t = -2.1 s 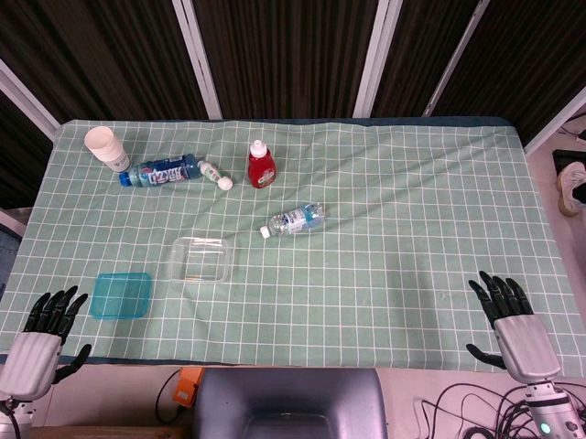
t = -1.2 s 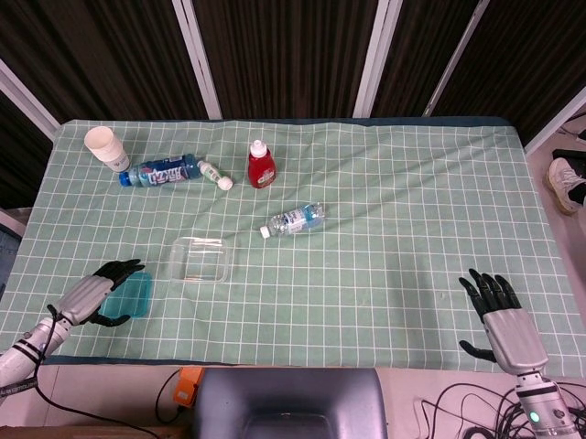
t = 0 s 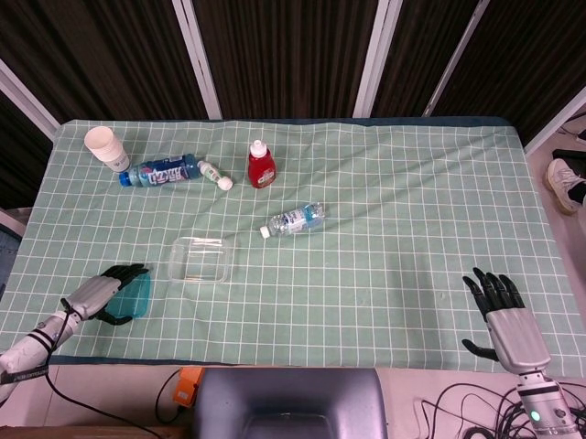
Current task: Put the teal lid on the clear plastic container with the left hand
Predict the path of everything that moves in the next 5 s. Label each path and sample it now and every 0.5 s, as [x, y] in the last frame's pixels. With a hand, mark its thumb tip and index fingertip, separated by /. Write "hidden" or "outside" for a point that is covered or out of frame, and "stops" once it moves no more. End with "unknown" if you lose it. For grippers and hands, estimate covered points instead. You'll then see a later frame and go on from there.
teal plastic lid: [120, 295] [119, 295] [119, 293] [114, 286] [137, 273] [168, 263] [189, 256] [197, 257] stops
left robot hand: [132, 317]/[148, 270] [132, 317]/[147, 270] [131, 316]/[144, 268] [127, 310]/[140, 258] [147, 298]/[164, 244] [177, 287]/[195, 234] [200, 278]/[216, 228] [208, 279]/[222, 230] stops

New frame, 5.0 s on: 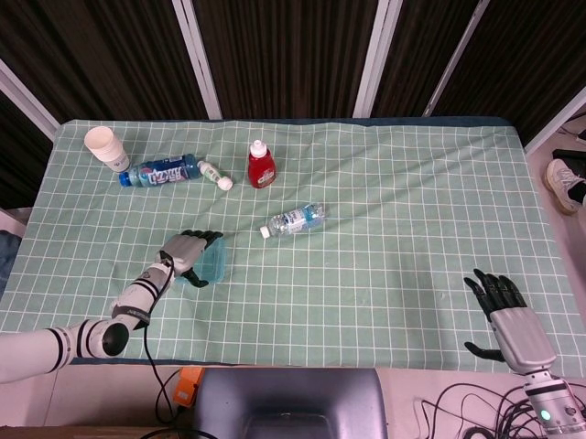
left robot hand: [208, 283]/[223, 234] [209, 283]/[223, 235] [208, 283]/[222, 235] [207, 284]/[221, 236] [208, 282]/[222, 234] [207, 282]/[223, 232] [199, 290]/[217, 239] [183, 307]/[202, 257] [175, 308]/[194, 257] stops

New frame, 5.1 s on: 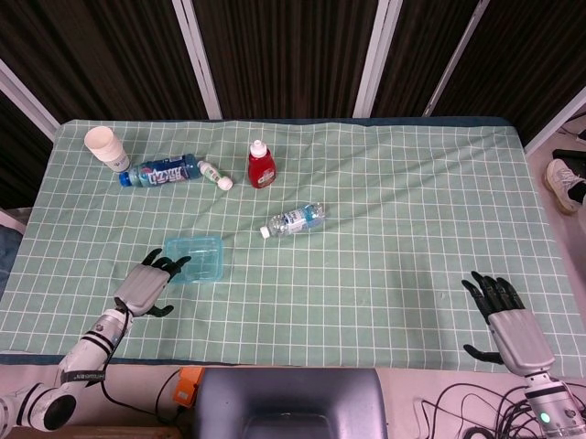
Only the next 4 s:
left robot hand: [173, 306]/[190, 257] [174, 286]/[190, 235] [176, 277]/[191, 230] [176, 275]/[190, 230] [174, 276]/[188, 233] [175, 275]/[189, 235] [175, 273]/[190, 236] [175, 274]/[190, 237] [171, 276]/[184, 232]

